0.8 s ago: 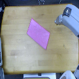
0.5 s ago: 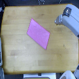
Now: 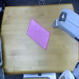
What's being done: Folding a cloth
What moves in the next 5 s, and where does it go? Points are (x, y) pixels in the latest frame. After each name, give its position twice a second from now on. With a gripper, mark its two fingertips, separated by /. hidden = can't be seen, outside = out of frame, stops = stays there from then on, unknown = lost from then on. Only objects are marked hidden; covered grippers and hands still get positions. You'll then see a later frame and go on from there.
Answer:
pink cloth: (39, 34) (39, 34) (39, 34) (39, 34) (39, 34) (39, 34) (39, 34) (39, 34) (39, 34) (39, 33) (37, 31)
robot gripper: (54, 28)/(61, 29) (49, 34)/(56, 36) (46, 37)/(53, 39) (44, 40)/(52, 41) (44, 42)/(50, 42) (44, 42)/(49, 42) (45, 42)/(48, 42) (46, 42)/(47, 42) (46, 42)/(47, 42) (45, 40)/(46, 40) (41, 36)/(42, 36)

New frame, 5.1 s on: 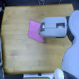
pink cloth: (37, 31) (34, 29) (32, 29) (31, 29) (31, 29) (30, 29) stops
robot gripper: (40, 35)/(42, 35) (32, 31)/(33, 31) (27, 30)/(29, 30) (25, 30)/(26, 30) (24, 29)/(26, 29) (23, 28)/(27, 29) (23, 27)/(28, 28) (22, 25)/(29, 26) (22, 19)/(29, 21) (23, 14)/(31, 15) (28, 11)/(36, 12)

